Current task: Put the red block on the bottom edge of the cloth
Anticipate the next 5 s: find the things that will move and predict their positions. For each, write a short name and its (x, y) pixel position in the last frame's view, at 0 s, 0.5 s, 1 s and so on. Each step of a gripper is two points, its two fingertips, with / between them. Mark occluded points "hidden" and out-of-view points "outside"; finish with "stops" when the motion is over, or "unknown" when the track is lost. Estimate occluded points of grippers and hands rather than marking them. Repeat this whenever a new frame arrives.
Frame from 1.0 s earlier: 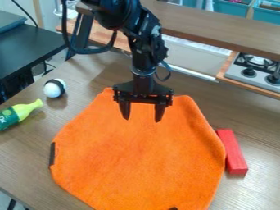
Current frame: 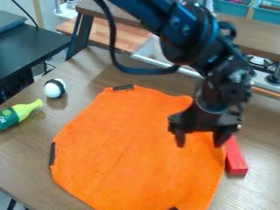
red block: (232, 151) (232, 151) (232, 151) (232, 151) (233, 151) (236, 149) (240, 149) (236, 140) (231, 131) (191, 132) (160, 140)
black robot gripper: (180, 147)/(217, 147) (206, 160)/(242, 157) (220, 170)/(256, 167) (227, 175)/(263, 171) (230, 176)/(265, 172) (234, 174)/(259, 171) (238, 173)/(260, 171) (231, 164)/(255, 162) (223, 154)/(249, 153) (183, 156)/(208, 153) (149, 163)/(173, 160)

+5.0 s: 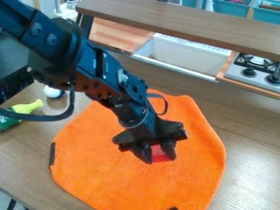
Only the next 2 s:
red block: (160, 140) (162, 155) (159, 170) (151, 180) (145, 186)
black robot gripper: (149, 163)/(173, 160) (143, 176)/(166, 182) (136, 192)/(158, 200) (125, 199)/(149, 208) (117, 195)/(151, 208)

